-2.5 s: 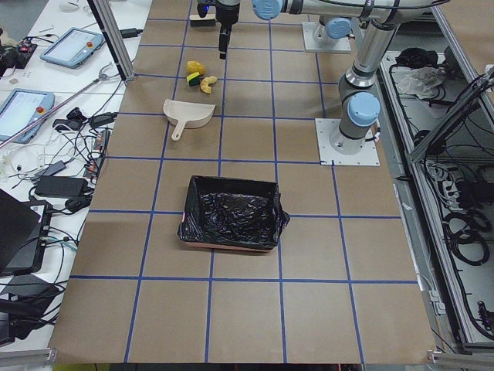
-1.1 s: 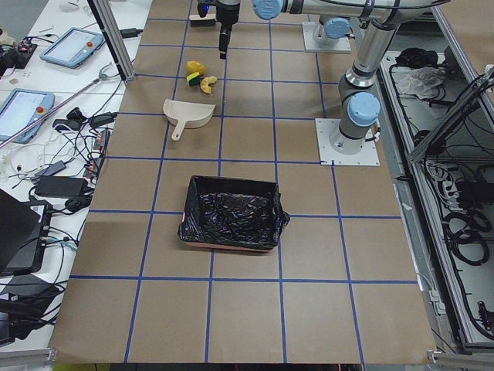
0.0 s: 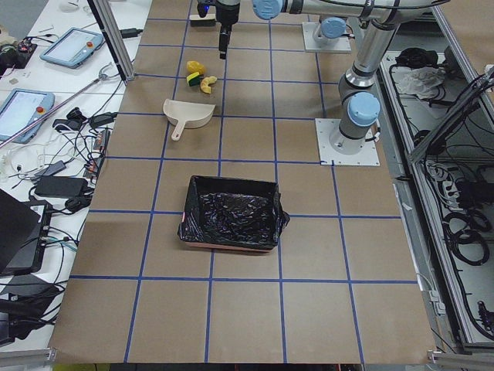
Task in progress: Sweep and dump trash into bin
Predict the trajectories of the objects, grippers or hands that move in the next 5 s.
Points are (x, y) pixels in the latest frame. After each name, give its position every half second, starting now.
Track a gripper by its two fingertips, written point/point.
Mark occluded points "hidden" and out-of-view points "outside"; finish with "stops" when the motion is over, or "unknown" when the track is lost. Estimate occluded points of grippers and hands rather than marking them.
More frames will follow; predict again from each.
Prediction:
robot's right gripper: outside outside outside (232, 12)/(231, 4) (233, 19)/(233, 10) (233, 20)/(232, 12) (232, 19)/(232, 11) (232, 19)/(232, 14) (230, 16)/(230, 13) (228, 18)/(228, 15) (227, 23)/(227, 21)

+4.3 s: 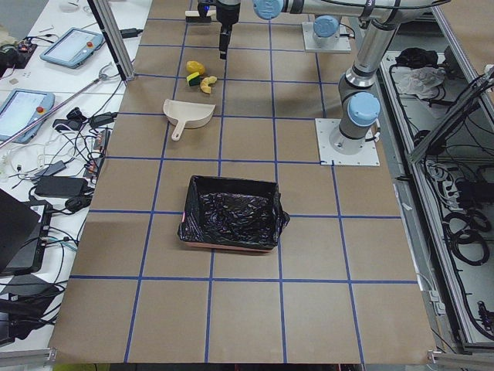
hand brush with black bristles: (207, 15) (205, 19) (206, 19) (206, 20) (207, 25) (208, 30) (208, 35) (210, 37) (211, 39) (212, 41) (214, 43)
robot's left gripper: (223, 59)/(226, 45) (223, 59)/(226, 45) (223, 60)/(226, 46) (224, 62)/(227, 48) (216, 86)/(223, 72) (189, 105)/(206, 97) (178, 118)/(198, 116) (177, 130)/(197, 129) (174, 129)/(195, 130) stops
robot's right gripper: (229, 16)/(228, 14) (227, 22)/(227, 20) (228, 23)/(228, 20) (229, 23)/(230, 20) (230, 28)/(231, 25) (231, 33)/(232, 30) (233, 37)/(233, 35) (234, 41)/(235, 38) (235, 43)/(236, 40) (237, 44)/(237, 41) (238, 46)/(239, 43)

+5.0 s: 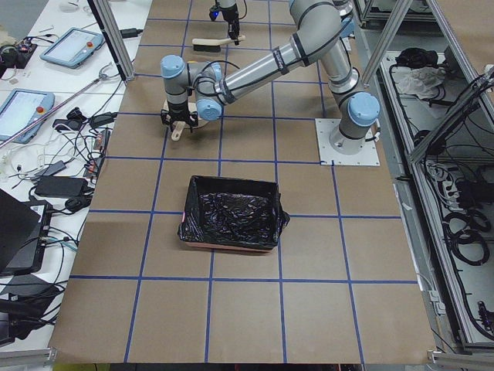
hand brush with black bristles: (215, 43) (216, 47) (218, 52) (217, 54) (216, 56) (215, 60) (213, 64) (212, 69) (211, 74) (209, 79) (209, 84)
robot's left gripper: (173, 130)/(191, 131) (176, 132)/(188, 132) (178, 132)/(185, 132) (178, 128)/(186, 129) (180, 129)/(187, 130) (184, 130)/(191, 131) stops
robot's right gripper: (238, 47)/(239, 44) (240, 50)/(241, 47) (242, 55)/(243, 52) (241, 57)/(243, 55) (240, 61)/(241, 58) (240, 63)/(241, 60) (236, 70)/(237, 67) (235, 75)/(237, 73) (232, 81)/(234, 79) (232, 88)/(234, 85) (231, 93)/(233, 90)

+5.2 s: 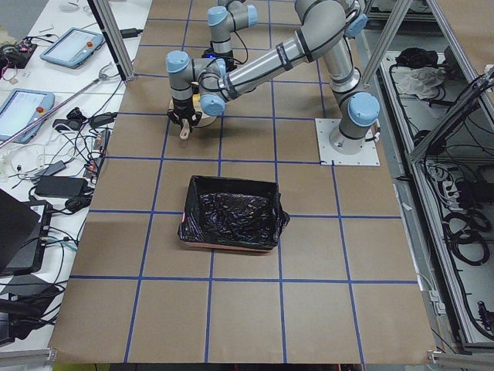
hand brush with black bristles: (209, 86) (210, 91) (211, 95) (211, 94) (210, 86) (208, 78) (204, 73) (200, 69) (196, 70) (192, 73) (189, 76)
robot's right gripper: (230, 95)/(233, 92) (230, 98)/(233, 96) (233, 104)/(236, 102) (233, 105)/(237, 103) (233, 100)/(237, 98) (231, 86)/(234, 83) (230, 77)/(231, 73) (226, 75)/(227, 72) (222, 75)/(222, 72) (220, 79)/(220, 75) (217, 80)/(217, 77)

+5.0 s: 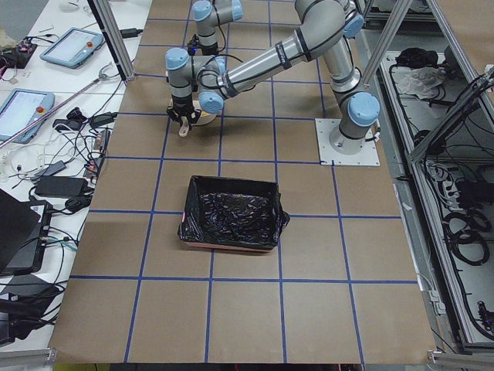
beige dustpan: (194, 112) (194, 112) (194, 112) (194, 112) (193, 112) (193, 113) (193, 113) (191, 111) (189, 107) (190, 100) (200, 108)
hand brush with black bristles: (189, 77) (190, 81) (192, 86) (195, 89) (194, 80) (194, 71) (193, 61) (192, 44) (193, 25) (197, 10) (202, 11)
toy croissant: (201, 107) (201, 107) (201, 107) (201, 107) (201, 107) (201, 107) (201, 107) (200, 106) (199, 103) (202, 98) (214, 107)
robot's left gripper: (183, 128)/(190, 129) (183, 128)/(190, 129) (183, 128)/(190, 129) (183, 128)/(190, 129) (183, 128)/(190, 129) (183, 129)/(190, 130) (183, 130)/(190, 131) (184, 130)/(191, 130) (183, 130)/(190, 130) (186, 122)/(194, 122) (199, 137)/(208, 137)
robot's right gripper: (216, 81)/(217, 77) (215, 84)/(216, 80) (218, 91)/(219, 88) (222, 99)/(224, 96) (223, 100)/(224, 97) (221, 87)/(222, 83) (218, 71)/(219, 68) (217, 49)/(217, 46) (219, 25)/(219, 22) (223, 11)/(224, 9) (226, 13)/(226, 11)

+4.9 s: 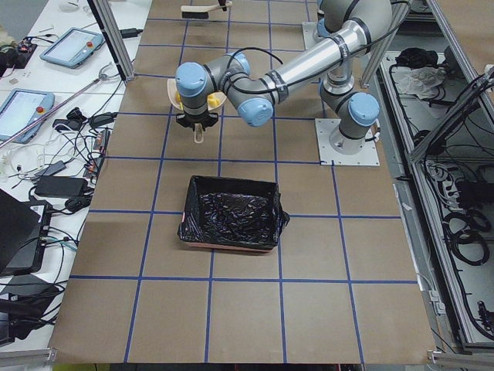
beige dustpan: (198, 100) (213, 142) (228, 183) (235, 208) (234, 215) (232, 223) (226, 214) (212, 180) (197, 146) (190, 129) (189, 125)
hand brush with black bristles: (202, 11) (203, 12) (203, 14) (204, 15) (206, 15) (208, 15) (209, 16) (210, 16) stops
yellow potato-shaped toy: (181, 97) (195, 135) (208, 173) (214, 194) (212, 197) (210, 199) (209, 201) stops
yellow and green sponge: (188, 105) (202, 145) (216, 184) (224, 206) (223, 210) (223, 213) (223, 216) (222, 220) (221, 224) stops
toy croissant: (211, 100) (229, 137) (247, 175) (252, 196) (243, 199) (233, 202) (227, 204) stops
robot's left gripper: (196, 131)/(204, 130) (218, 177)/(228, 177) (226, 215)/(237, 216) (224, 242)/(236, 243) (222, 237)/(235, 237) (223, 234)/(236, 234) (209, 228)/(221, 230) (192, 194)/(203, 196) (183, 159)/(193, 160) (176, 144)/(184, 145) (174, 140)/(181, 140)

